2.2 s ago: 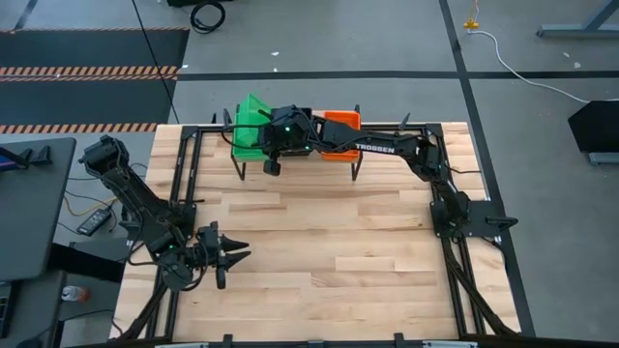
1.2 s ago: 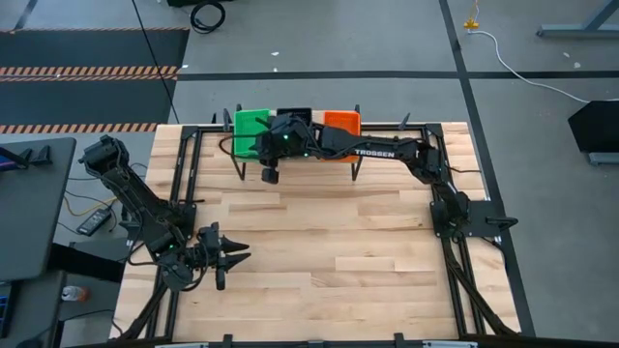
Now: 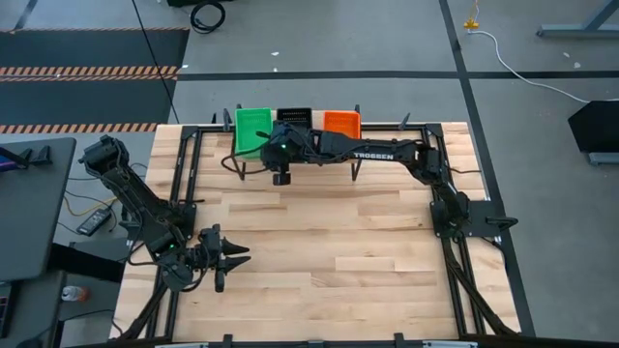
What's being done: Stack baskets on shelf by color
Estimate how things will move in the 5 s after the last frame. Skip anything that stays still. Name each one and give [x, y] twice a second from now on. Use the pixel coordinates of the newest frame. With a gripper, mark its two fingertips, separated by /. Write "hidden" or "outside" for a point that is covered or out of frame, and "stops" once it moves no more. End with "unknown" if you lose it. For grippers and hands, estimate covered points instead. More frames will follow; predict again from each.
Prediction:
robot's left gripper: [250, 250]/[251, 257] [250, 250]/[251, 257] [250, 250]/[251, 257] [253, 244]/[255, 252] [261, 220]/[261, 227] [244, 203]/[244, 210] [236, 203]/[236, 210] [241, 212]/[239, 219] [243, 204]/[242, 211] [243, 199]/[243, 206] [244, 199]/[243, 205]
robot's right gripper: [264, 161]/[264, 148] [259, 164]/[259, 153] [253, 161]/[253, 149] [258, 186]/[258, 174] [279, 186]/[281, 176] [315, 203]/[316, 195] [339, 205]/[340, 197] [357, 213]/[356, 205] [370, 218]/[368, 211] [368, 215]/[367, 213] [371, 208]/[371, 208]

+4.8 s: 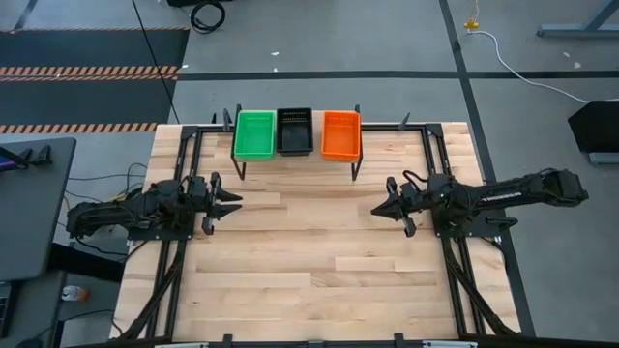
robot's right gripper: [371, 213]/[371, 212] [374, 206]/[374, 206] [382, 205]/[382, 205] [386, 203]/[386, 202] stops

